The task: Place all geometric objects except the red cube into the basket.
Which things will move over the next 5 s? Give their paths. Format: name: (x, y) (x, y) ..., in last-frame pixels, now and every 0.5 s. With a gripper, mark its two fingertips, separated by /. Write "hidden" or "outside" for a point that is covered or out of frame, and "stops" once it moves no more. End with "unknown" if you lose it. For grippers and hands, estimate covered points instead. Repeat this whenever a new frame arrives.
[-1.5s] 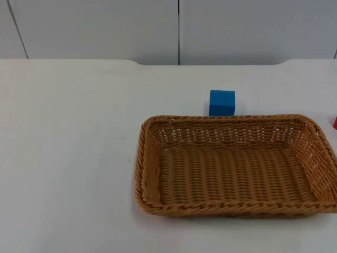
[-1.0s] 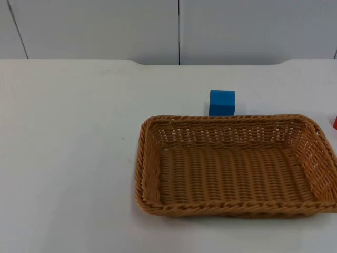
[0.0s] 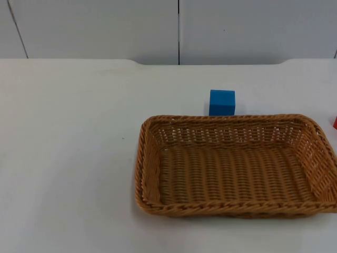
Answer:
blue cube: (222, 103) (222, 103) (222, 103) (222, 103) (222, 103) (221, 103) (224, 55) (226, 34) (214, 45) (199, 63) (169, 113)
left gripper: outside outside (113, 59)/(171, 69) (182, 90)/(235, 100) (195, 103)/(246, 111) (205, 106)/(238, 110) (208, 49)/(241, 56) (208, 25)/(245, 38) (194, 36)/(234, 52) (178, 52)/(219, 72) (149, 101)/(190, 121)

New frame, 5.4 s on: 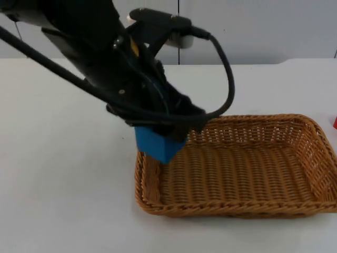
blue cube: (161, 137) (194, 151) (200, 166) (204, 162) (199, 168) (194, 173) (190, 178) stops
left gripper: (142, 124)/(180, 141) (176, 141)/(210, 156) (185, 157)/(217, 171) (189, 155)/(220, 169) (185, 134)/(227, 154) (182, 113)/(234, 140) (168, 95)/(228, 124) (107, 86)/(169, 105) (19, 95)/(58, 106) outside outside

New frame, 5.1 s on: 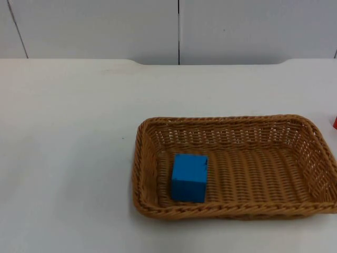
green ball: hidden hidden hidden hidden hidden hidden hidden (255, 136) (252, 159) (247, 151) (245, 147)
right gripper: outside outside outside outside outside outside outside (240, 147)/(261, 129) (230, 170)/(261, 147) (244, 71)/(286, 58) outside

